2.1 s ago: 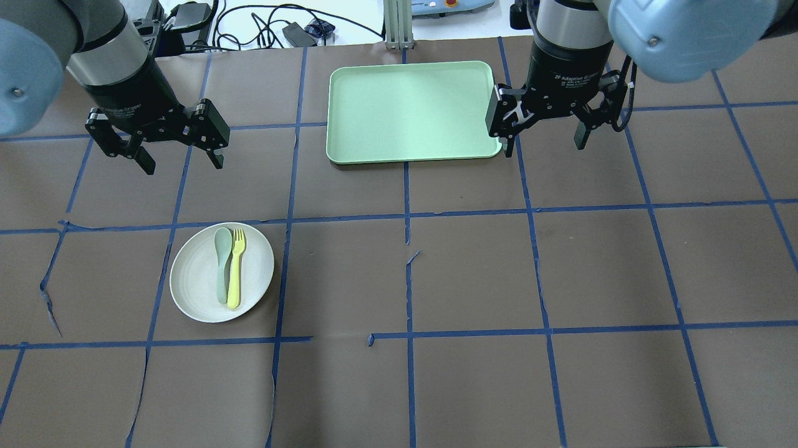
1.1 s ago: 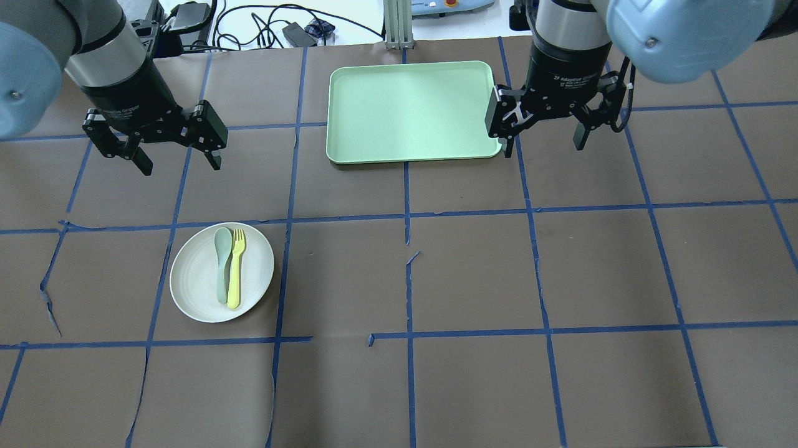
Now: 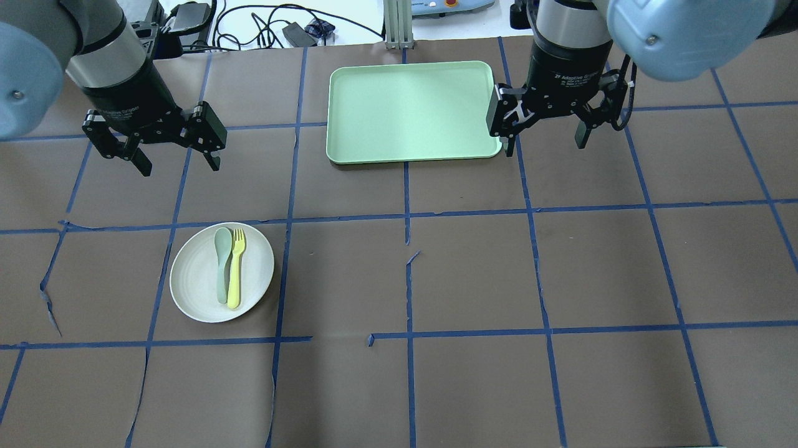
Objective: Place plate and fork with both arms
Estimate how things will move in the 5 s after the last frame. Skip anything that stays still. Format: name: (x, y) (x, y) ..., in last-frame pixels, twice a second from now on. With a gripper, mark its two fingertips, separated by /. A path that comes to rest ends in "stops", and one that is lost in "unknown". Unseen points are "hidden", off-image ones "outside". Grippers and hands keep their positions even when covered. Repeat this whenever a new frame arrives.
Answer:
white round plate: (222, 271) (222, 271) (222, 271) (222, 271) (222, 271) (222, 271) (222, 271) (222, 271) (222, 270) (229, 256) (224, 240)
yellow plastic fork: (236, 269) (236, 269) (236, 269) (236, 269) (236, 269) (236, 269) (236, 269) (236, 269) (236, 268) (243, 250) (239, 234)
pale green spoon: (222, 263) (222, 263) (222, 263) (222, 263) (222, 263) (222, 263) (222, 263) (222, 263) (222, 262) (226, 246) (223, 230)
robot's left gripper: (153, 172)/(215, 167) (157, 173)/(219, 167) (152, 172)/(213, 165) (110, 192)/(168, 182) (110, 219)/(160, 209) (138, 235)/(183, 229) (163, 245)/(202, 240) (165, 254)/(201, 253) (174, 257)/(193, 257) (182, 250)/(184, 250) (173, 234)/(174, 234)

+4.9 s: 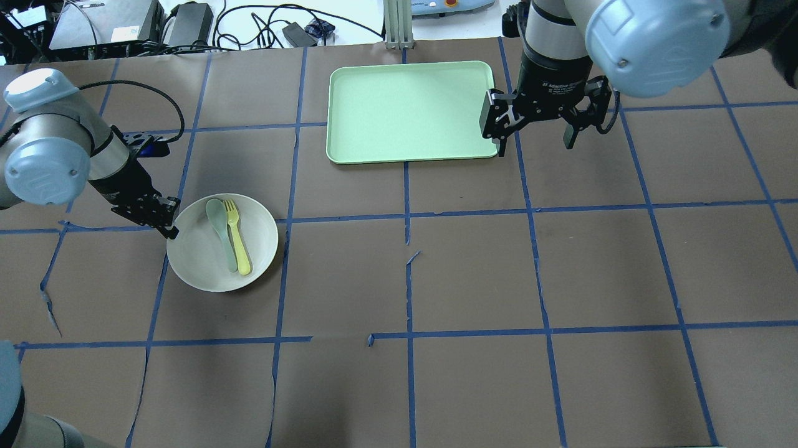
white round plate: (222, 243) (240, 221) (286, 184) (321, 152) (350, 126) (371, 108) (389, 102) (400, 106) (408, 110) stops
yellow plastic fork: (237, 236) (255, 216) (300, 179) (333, 148) (360, 122) (380, 104) (397, 98) (408, 104) (415, 107) stops
pale green spoon: (222, 233) (236, 212) (281, 175) (315, 145) (344, 120) (365, 103) (382, 97) (393, 102) (401, 107) (403, 111) (405, 115)
robot's left gripper: (173, 236)/(175, 236) (190, 216)/(191, 216) (239, 179)/(240, 179) (274, 149)/(276, 149) (303, 125)/(305, 125) (324, 109)/(326, 109) (345, 105)/(346, 104) (358, 107)/(359, 107) (360, 113)/(367, 112) (327, 104)/(359, 100) (256, 119)/(300, 114)
robot's right gripper: (503, 151)/(564, 145) (504, 152)/(566, 145) (505, 154)/(567, 147) (504, 155)/(565, 149) (503, 158)/(564, 151) (499, 163)/(560, 156) (496, 167)/(557, 159) (496, 167)/(556, 159) (495, 166)/(555, 158) (496, 162)/(557, 154) (487, 151)/(542, 142)

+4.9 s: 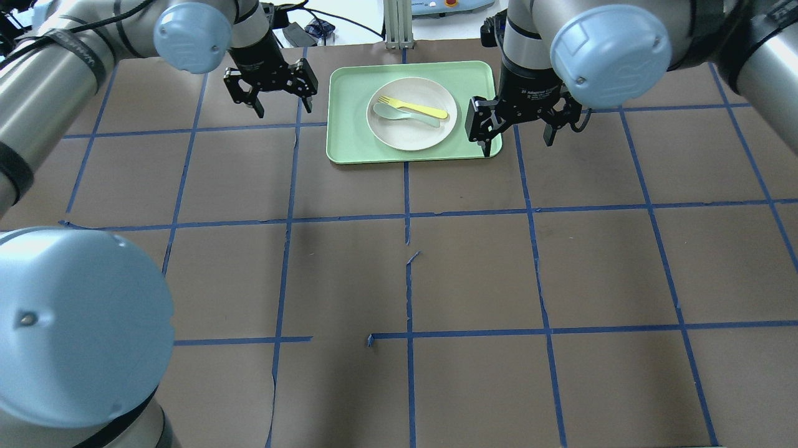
robot's left gripper: (267, 115)/(311, 110) (197, 150)/(246, 143) (158, 175)/(210, 169) (152, 184)/(204, 177) (155, 196)/(207, 189) (156, 199)/(208, 192) (156, 199)/(207, 192) (158, 202)/(209, 195) (160, 205)/(211, 198) (155, 206)/(207, 201) (154, 207)/(205, 202)
robot's right gripper: (489, 152)/(545, 143) (477, 143)/(527, 129) (468, 135)/(514, 117) (446, 122)/(487, 104) (437, 108)/(459, 97) (423, 90)/(446, 76) (416, 92)/(438, 79) (415, 99)/(435, 87) (414, 105)/(433, 92) (415, 106)/(432, 95) (423, 102)/(425, 101)

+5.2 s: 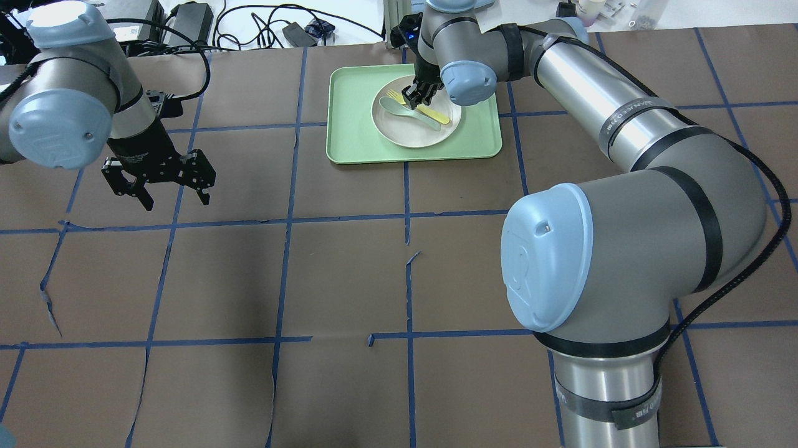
robot's right gripper: (425, 102)/(426, 101) (426, 101)/(428, 100) (413, 105)/(433, 92) (410, 110)/(438, 90) (416, 107)/(435, 93) (417, 100)/(438, 83) (418, 102)/(436, 87) (421, 101)/(434, 90) (425, 93)/(435, 84) (424, 94)/(435, 85) (425, 100)/(436, 90)

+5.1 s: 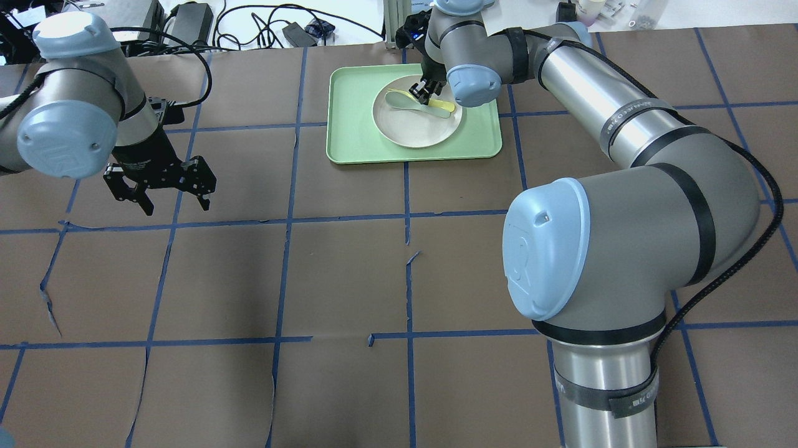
yellow plastic fork: (423, 101) (423, 101) (423, 103) (425, 104) (430, 100) (439, 91) (472, 85) (486, 100) (482, 110) stops
robot's left gripper: (154, 212)/(205, 207) (154, 214)/(206, 209) (155, 212)/(206, 207) (154, 212)/(206, 207) (146, 211)/(199, 207) (146, 212)/(198, 208) (146, 212)/(199, 208) (149, 215)/(201, 212) (149, 218)/(201, 214) (150, 220)/(202, 216) (138, 201)/(193, 197)
robot's right gripper: (425, 101)/(436, 91) (425, 106)/(439, 94) (426, 110)/(440, 99) (428, 113)/(439, 104) (433, 118)/(439, 113) (435, 108)/(442, 104) (477, 90)/(486, 88) (488, 116)/(496, 117) (478, 118)/(487, 119) (475, 110)/(497, 112) (505, 109)/(552, 105)

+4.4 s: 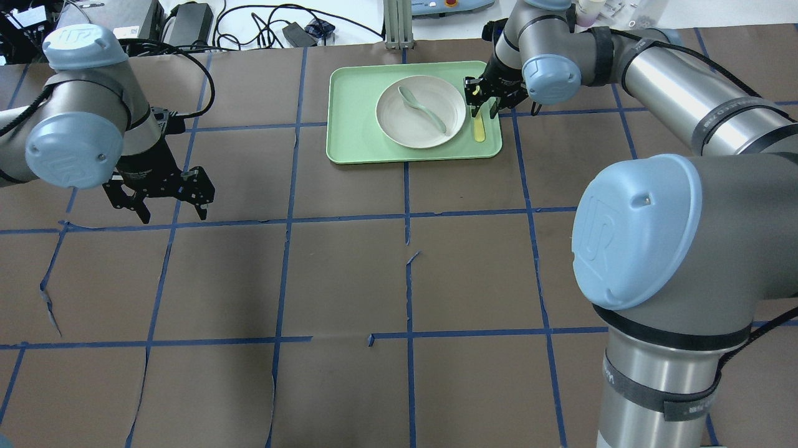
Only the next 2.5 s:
robot's left gripper: (150, 220)/(202, 216) (143, 208)/(197, 204) (116, 178)/(176, 175) (110, 148)/(172, 142) (141, 150)/(199, 142) (146, 155)/(203, 148)
robot's right gripper: (476, 112)/(491, 114) (496, 108)/(540, 107) (528, 114)/(582, 108) (535, 124)/(595, 118) (528, 136)/(592, 128) (520, 137)/(583, 131)

